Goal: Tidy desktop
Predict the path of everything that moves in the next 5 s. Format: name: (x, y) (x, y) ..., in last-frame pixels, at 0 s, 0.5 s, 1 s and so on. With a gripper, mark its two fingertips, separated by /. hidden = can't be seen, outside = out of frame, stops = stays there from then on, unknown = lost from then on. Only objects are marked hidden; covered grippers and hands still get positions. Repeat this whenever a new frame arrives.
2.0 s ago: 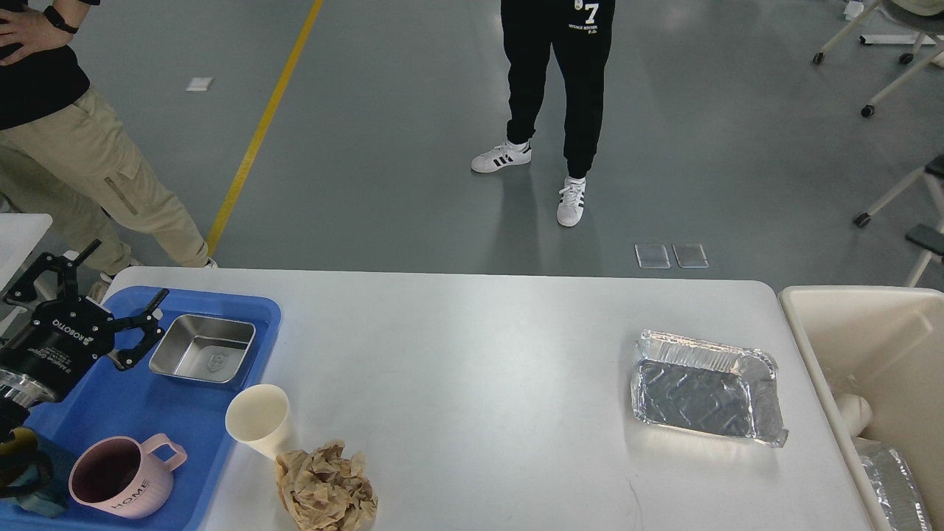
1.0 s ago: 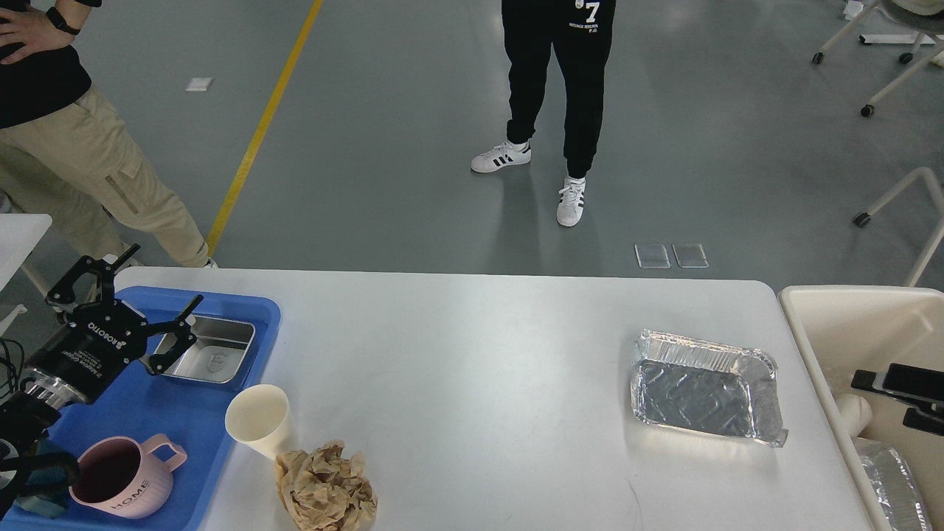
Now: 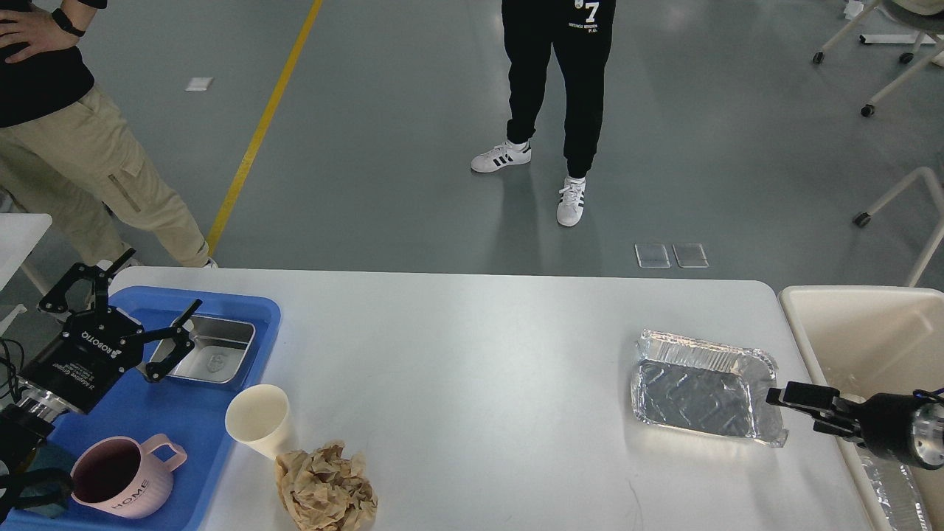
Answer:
aluminium foil tray: (706, 388) (706, 388) (706, 388) (706, 388) (700, 385) (694, 383) (681, 379) (666, 400) (675, 359) (643, 316) (585, 309)
robot's left gripper: (144, 251)/(202, 297) (137, 257)/(196, 303) (135, 261)/(194, 307) (135, 268)/(194, 313) (130, 270)/(190, 314) (117, 272)/(180, 316) (112, 274)/(177, 318) (111, 274)/(176, 317) (114, 275)/(178, 318) (109, 272)/(171, 318) (98, 272)/(160, 319)
robot's right gripper: (765, 393)/(808, 418) (744, 386)/(786, 409) (751, 387)/(794, 412) (736, 391)/(778, 417) (714, 389)/(754, 412) (702, 397)/(737, 412) (711, 414)/(719, 416) (703, 423)/(703, 423) (721, 367)/(721, 367) (687, 319)/(687, 319) (649, 311)/(649, 311)

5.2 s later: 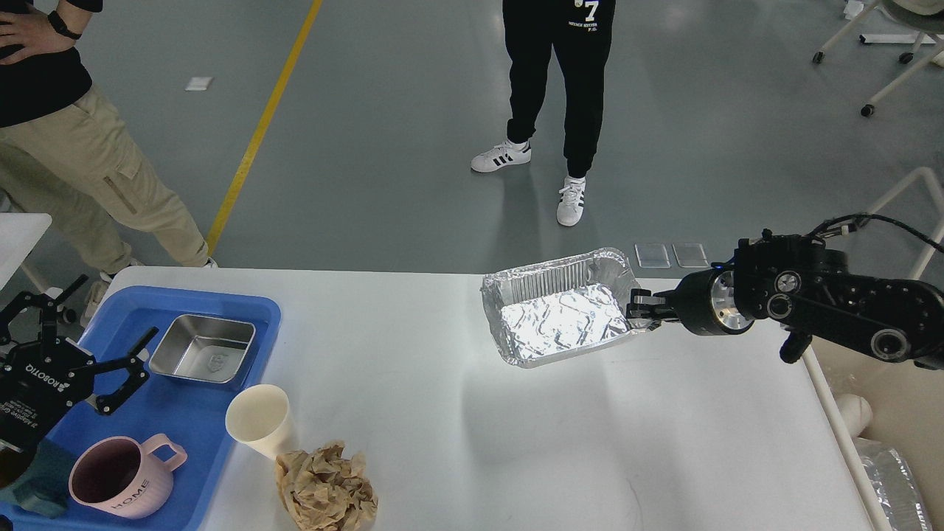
aluminium foil tray: (565, 307) (537, 304) (511, 302) (491, 293) (482, 286) (482, 283) (484, 282) (481, 283) (475, 285) (469, 280) (463, 275)
robot's left gripper: (97, 277)/(159, 324) (97, 286)/(157, 333) (77, 286)/(121, 340) (75, 257)/(64, 312) (81, 230)/(28, 261) (130, 241)/(71, 257) (118, 197)/(89, 223) (51, 207)/(38, 257) (116, 279)/(71, 308) (182, 273)/(141, 295) (228, 343)/(178, 349)
robot's right gripper: (624, 309)/(624, 309) (582, 309)/(582, 309) (572, 306)/(572, 306) (549, 296)/(549, 296) (542, 289)/(542, 289) (544, 286)/(544, 286) (545, 286)/(545, 286) (543, 287)/(543, 287) (538, 288)/(538, 288) (531, 285)/(531, 285) (525, 286)/(525, 286)

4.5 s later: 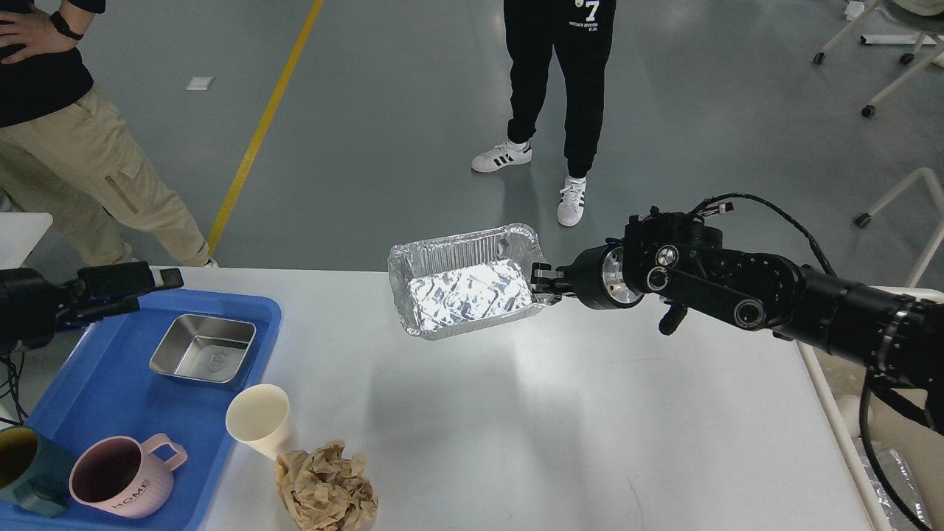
aluminium foil tray: (469, 280) (463, 275) (457, 267) (456, 264) (461, 268) (468, 282) (469, 289) (464, 288) (457, 287) (452, 285) (452, 281)
white paper cup: (261, 422) (261, 422) (261, 422) (263, 426) (266, 448) (234, 431) (186, 290) (200, 216) (297, 197) (394, 211) (460, 242)
robot's left gripper: (182, 271)/(141, 293) (228, 342)/(177, 349) (263, 406)/(215, 386) (275, 427)/(247, 408) (269, 431)/(269, 431) (228, 411)/(227, 410) (170, 266)/(169, 266) (169, 189)/(167, 189) (295, 187)/(293, 186) (430, 184)/(427, 181) (456, 225)/(454, 221)

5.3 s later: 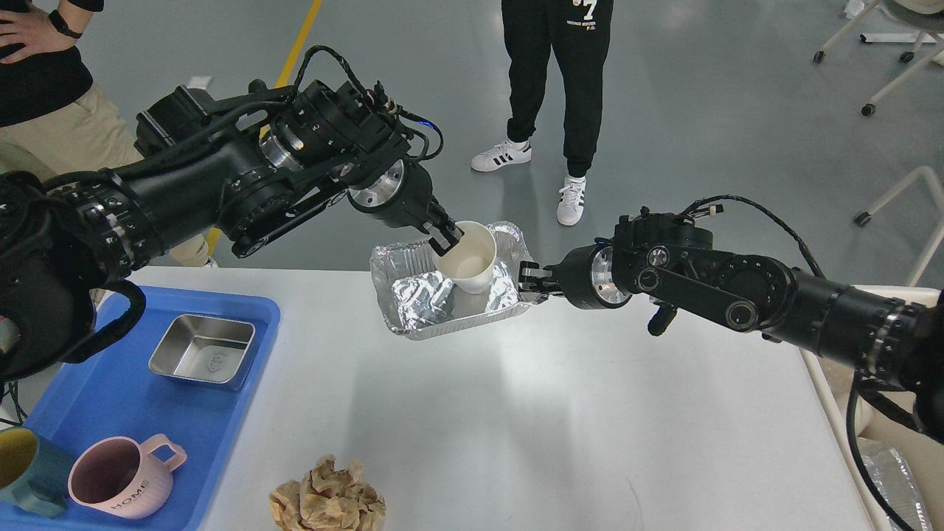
aluminium foil tray: (453, 280) (459, 281) (464, 282) (469, 281) (476, 281) (484, 279) (486, 281) (481, 280) (477, 278) stops
white paper cup: (468, 257) (475, 254) (483, 252) (488, 250) (495, 250) (502, 248) (505, 251) (501, 249) (498, 247) stops
robot's left gripper: (467, 241)/(451, 219) (484, 228)/(448, 191) (459, 166)/(410, 140) (272, 157)/(226, 169) (102, 192)/(69, 237) (84, 212)/(80, 272) (73, 286)/(56, 346) (60, 282)/(38, 342) (134, 337)/(77, 353) (223, 358)/(173, 335) (301, 434)/(263, 395)
robot's right gripper: (517, 283)/(517, 283) (519, 284)/(519, 284) (526, 287)/(526, 287) (531, 287)/(531, 287) (532, 286)/(532, 286) (547, 285)/(547, 285) (548, 289)/(548, 289) (544, 288)/(544, 288) (538, 284)/(538, 284) stops

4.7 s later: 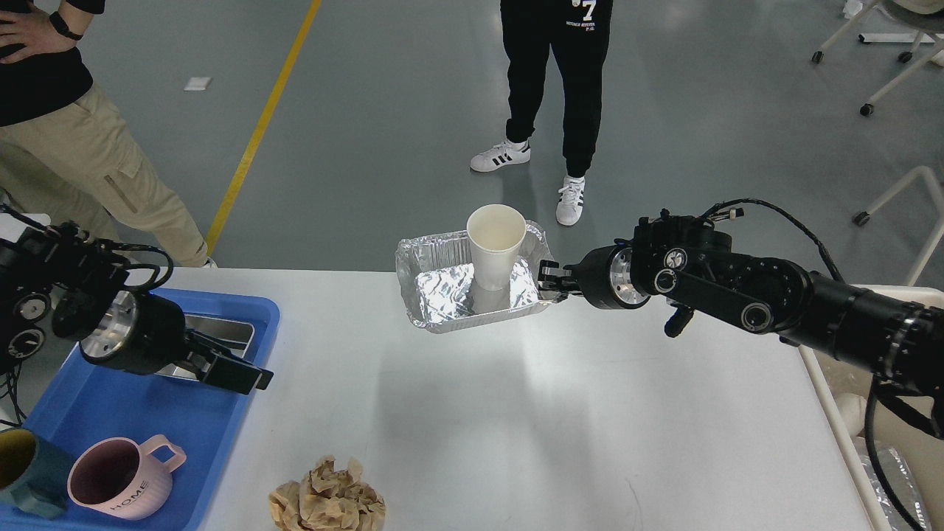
aluminium foil tray: (475, 276) (474, 271) (474, 270) (471, 270) (468, 271) (470, 275) (470, 276) (469, 277) (462, 275) stops
white paper cup: (496, 245) (494, 240) (494, 239) (491, 238) (488, 240) (492, 244) (491, 244) (490, 245) (483, 242) stops
crumpled brown paper: (327, 500) (327, 500) (329, 503) (330, 508) (323, 516) (262, 472) (223, 370) (188, 269) (263, 231) (354, 212) (419, 234)
robot's left gripper: (268, 369)/(222, 342) (315, 463)/(280, 419) (341, 498)/(309, 453) (364, 512)/(347, 482) (342, 507)/(342, 506) (267, 479)/(267, 478) (199, 393)/(198, 392) (175, 232)/(173, 232) (222, 129)/(220, 129) (355, 182)/(352, 180) (428, 208)/(423, 204)
robot's right gripper: (538, 282)/(538, 282) (537, 278)/(537, 278) (536, 277)/(536, 277) (533, 275)/(533, 275) (530, 277)/(530, 277) (534, 280)/(534, 280) (531, 282)/(531, 282) (531, 282)/(531, 282) (522, 280)/(522, 280) stops

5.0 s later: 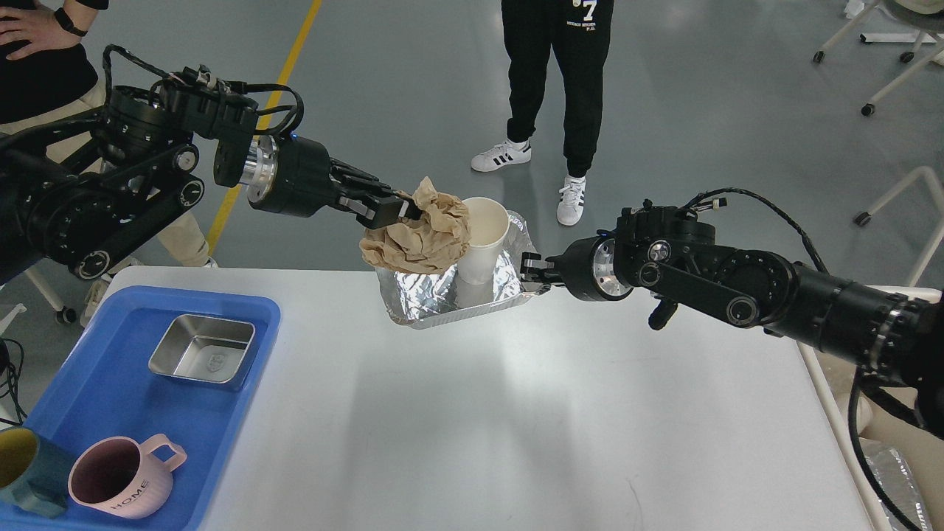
aluminium foil tray: (457, 270) (459, 270) (459, 273) (470, 273) (482, 274) (489, 273) (510, 268) (540, 270) (584, 271) (728, 268) (844, 257)
white paper cup: (479, 239) (500, 233) (499, 236) (509, 235) (520, 239) (528, 237) (548, 232) (578, 240) (621, 243) (781, 248) (912, 246)
crumpled brown paper: (417, 233) (436, 245) (437, 277) (447, 277) (458, 280) (466, 278) (486, 271) (516, 274) (560, 273) (705, 253) (836, 233)
robot's left gripper: (425, 204)/(421, 200) (437, 219)/(410, 198) (440, 208)/(403, 183) (372, 188)/(325, 178) (246, 157)/(217, 188) (140, 150)/(156, 207) (63, 155)/(119, 209) (82, 218)/(145, 260) (67, 242)/(135, 279) stops
robot's right gripper: (520, 273)/(520, 273) (522, 273)/(522, 273) (523, 273)/(523, 273) (534, 274)/(534, 274) (544, 277)/(544, 277) (549, 276)/(549, 276) (571, 269)/(571, 269) (593, 280)/(593, 280) (639, 285)/(639, 285) (777, 304)/(777, 304) (894, 308)/(894, 308)

